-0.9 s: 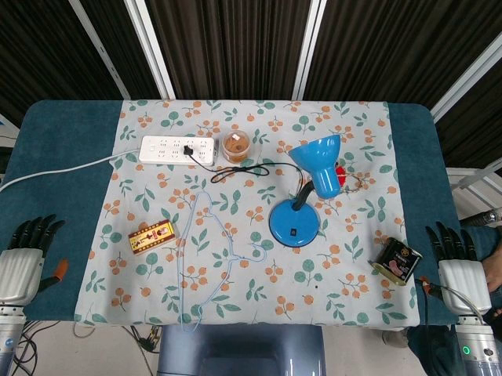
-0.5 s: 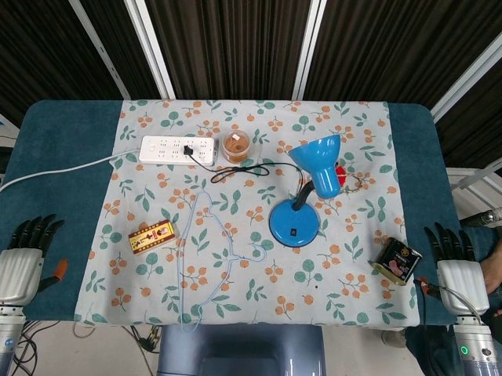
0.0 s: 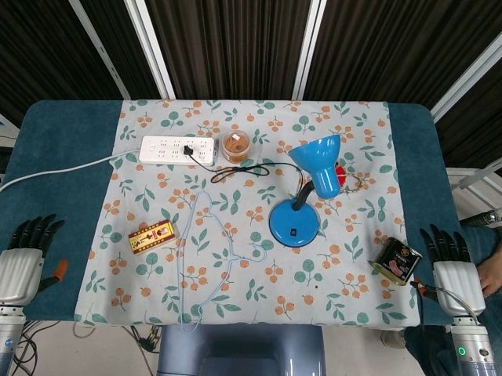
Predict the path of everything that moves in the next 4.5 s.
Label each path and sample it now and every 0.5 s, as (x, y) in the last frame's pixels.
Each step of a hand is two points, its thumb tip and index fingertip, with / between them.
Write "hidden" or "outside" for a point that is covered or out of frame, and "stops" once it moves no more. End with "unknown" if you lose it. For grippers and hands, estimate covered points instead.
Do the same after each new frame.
right robot hand: (417, 280)/(420, 229) (390, 265)/(387, 220) (352, 255)/(342, 217) (314, 256)/(298, 224) (305, 260)/(290, 229) (307, 262)/(291, 231) (309, 262)/(291, 232) (309, 262)/(291, 232) (327, 251)/(313, 215) (369, 256)/(369, 213)

